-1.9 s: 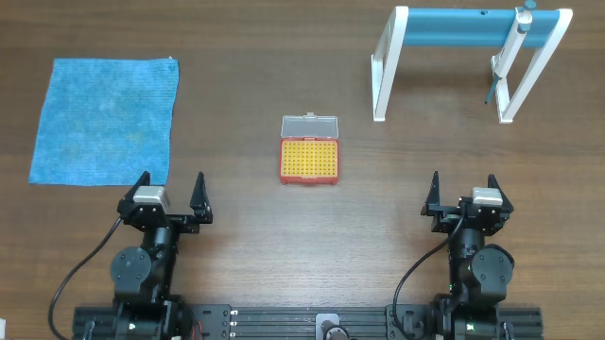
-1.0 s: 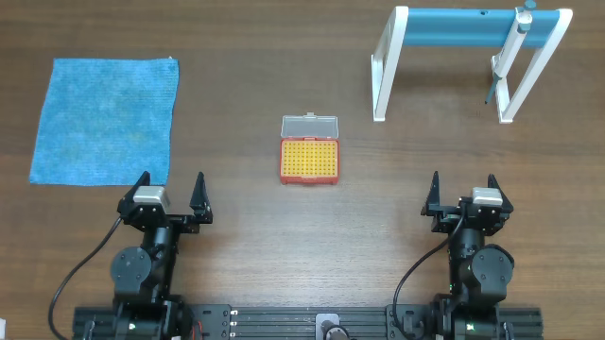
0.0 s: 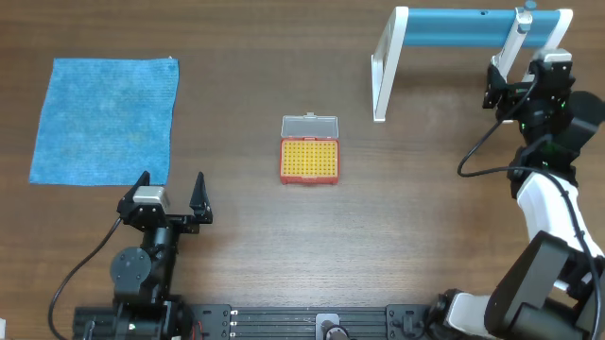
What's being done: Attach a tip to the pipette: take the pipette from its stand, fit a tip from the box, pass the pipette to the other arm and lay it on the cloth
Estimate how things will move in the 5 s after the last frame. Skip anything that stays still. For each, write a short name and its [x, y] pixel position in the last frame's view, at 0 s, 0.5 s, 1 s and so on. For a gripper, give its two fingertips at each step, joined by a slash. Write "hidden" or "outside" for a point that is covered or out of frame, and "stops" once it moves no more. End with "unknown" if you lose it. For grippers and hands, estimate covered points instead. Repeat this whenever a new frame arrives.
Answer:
white and blue pipette: [510, 51] [510, 51] [512, 50] [516, 40] [354, 98] [305, 121] [303, 123] stops
robot's right gripper: [493, 64]/[541, 62] [487, 51]/[528, 51] [497, 48]/[509, 48] [518, 28]/[526, 28] [292, 95]/[297, 88] [292, 123]/[296, 117] stops

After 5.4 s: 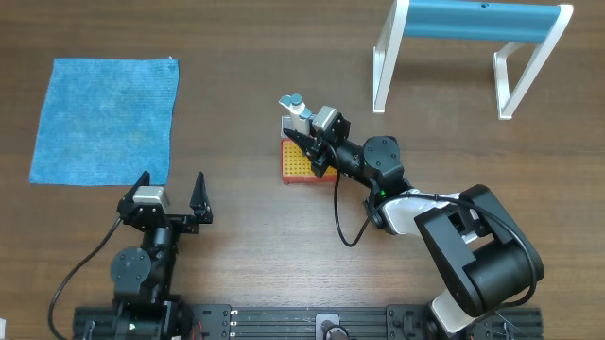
white and blue pipette: [301, 126] [299, 128] [297, 110] [281, 98] [319, 105] [326, 114] [320, 125] [307, 132] [291, 153] [273, 177] [198, 173]
yellow pipette tip: [304, 157] [305, 157] [304, 153] [299, 149] [326, 172] [333, 188] [330, 200] [321, 204] [301, 225] [278, 251] [197, 249]
robot's left gripper: [149, 168]/[199, 170] [149, 168]/[199, 170] [149, 168]/[199, 170] [149, 168]/[199, 170] [161, 167]/[208, 173] [206, 149]/[230, 172] [299, 76]/[301, 121] [317, 106]/[316, 120] [318, 106]/[318, 116] [293, 127]/[297, 128] [195, 144]/[204, 143]
robot's right gripper: [289, 126]/[292, 120] [287, 128]/[291, 122] [281, 102]/[285, 96] [263, 98]/[267, 90] [295, 128]/[297, 121] [309, 131]/[310, 125] [308, 138]/[309, 132] [289, 151]/[288, 145] [299, 165]/[297, 128] [354, 121]/[378, 104] [454, 184]/[510, 177]

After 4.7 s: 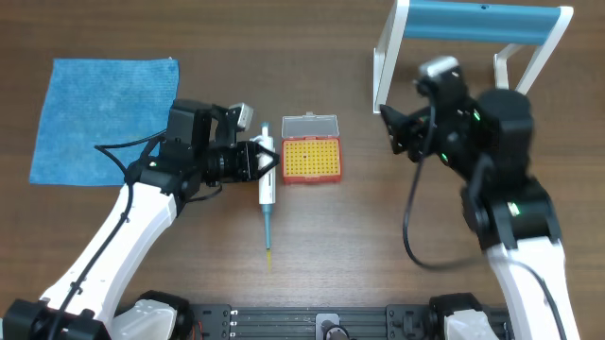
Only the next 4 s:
white and blue pipette: [267, 187] [152, 163] [103, 118] [137, 108] [141, 122] [149, 124] stops
yellow pipette tip: [268, 261] [149, 242] [103, 183] [133, 167] [136, 179] stops
robot's left gripper: [275, 148]/[281, 147] [156, 125]/[165, 125] [103, 88]/[113, 87] [148, 80]/[155, 81] [121, 95]/[162, 92] [95, 12]/[150, 16] [48, 217]/[132, 224] [118, 137]/[179, 143] [148, 168]/[198, 170]
robot's right gripper: [382, 106]/[423, 88] [461, 197]/[524, 195] [457, 187]/[513, 192] [431, 172]/[477, 177] stops

